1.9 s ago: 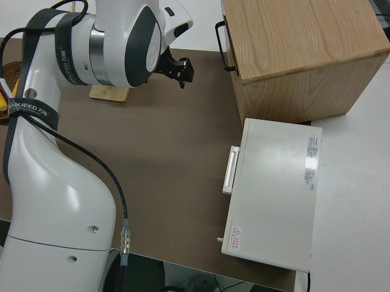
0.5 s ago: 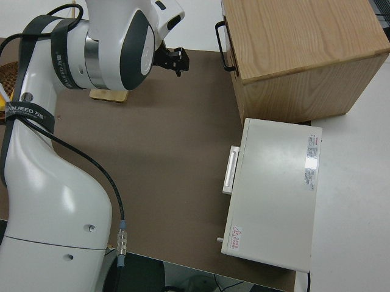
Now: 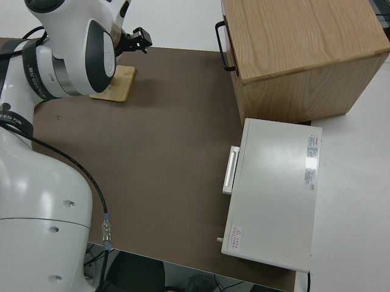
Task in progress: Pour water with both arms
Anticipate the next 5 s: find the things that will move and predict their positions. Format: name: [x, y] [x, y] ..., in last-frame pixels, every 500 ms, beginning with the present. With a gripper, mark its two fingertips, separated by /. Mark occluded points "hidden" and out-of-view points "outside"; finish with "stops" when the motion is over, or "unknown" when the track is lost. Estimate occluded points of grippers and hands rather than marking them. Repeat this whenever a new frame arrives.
robot's right gripper: [156, 54]/[124, 62] [131, 48]/[104, 64] [123, 45]/[103, 66] [119, 45]/[101, 67] [116, 46]/[99, 67] [115, 45]/[99, 66] [115, 49]/[103, 67] [117, 49]/[108, 64] [115, 49]/[107, 60] [114, 51]/[108, 60] [111, 53]/[108, 57]

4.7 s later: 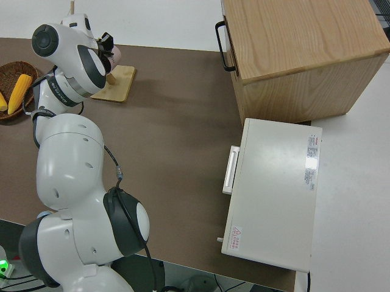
pink mug: [109, 59] [109, 60] [110, 61] [111, 60] [112, 60] [113, 59] [115, 58] [117, 56] [121, 55] [130, 73] [138, 91]
robot's right gripper: [112, 53]/[108, 58] [112, 53]/[109, 57] [114, 52]/[112, 54] [114, 52]/[113, 53] [116, 51]/[116, 52] [117, 50]/[117, 51] [118, 48]/[117, 49] [120, 46]/[119, 47] [124, 42]/[123, 44] [147, 41]/[147, 42] [161, 59]/[160, 61]

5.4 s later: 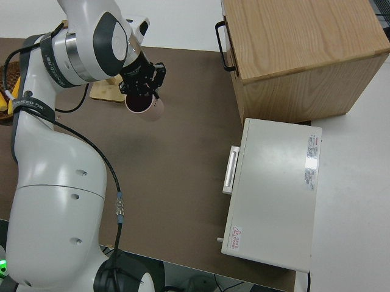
pink mug: [145, 105] [104, 109] [64, 114] [25, 118] [22, 121] [24, 126] [26, 131] [29, 136] [30, 137] stops
robot's right gripper: [162, 87]/[161, 88] [135, 117]/[133, 118] [83, 126]/[81, 125] [40, 124]/[38, 123] [29, 127]/[27, 126] [24, 140]/[23, 140] [28, 146]/[27, 145] [35, 148]/[34, 147] [35, 146]/[34, 145] [38, 147]/[36, 146] [42, 147]/[31, 140]

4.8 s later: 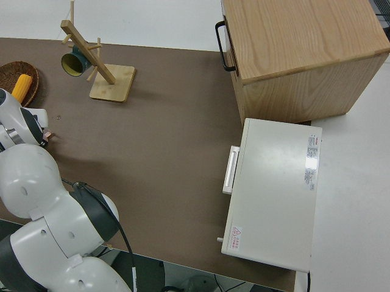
robot's left gripper: outside outside outside outside outside outside [7, 163]/outside [9, 166]/outside [6, 165]/outside [0, 160]/outside [2, 159]/outside
robot's right gripper: [41, 147]/[36, 144] [40, 142]/[20, 129] [50, 135]/[28, 125] [95, 112]/[71, 113] [146, 97]/[118, 102] [173, 99]/[141, 100] [184, 104]/[150, 102] [178, 103]/[144, 101] stops

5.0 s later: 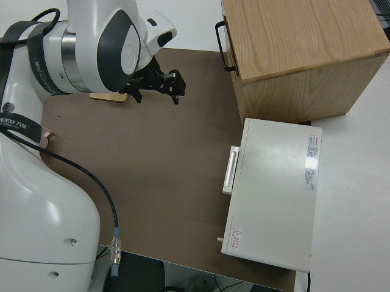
robot's left gripper: [2, 159]/outside [1, 159]/outside [2, 160]/outside [2, 159]/outside [3, 159]/outside [7, 154]/outside [9, 159]/outside outside outside outside outside

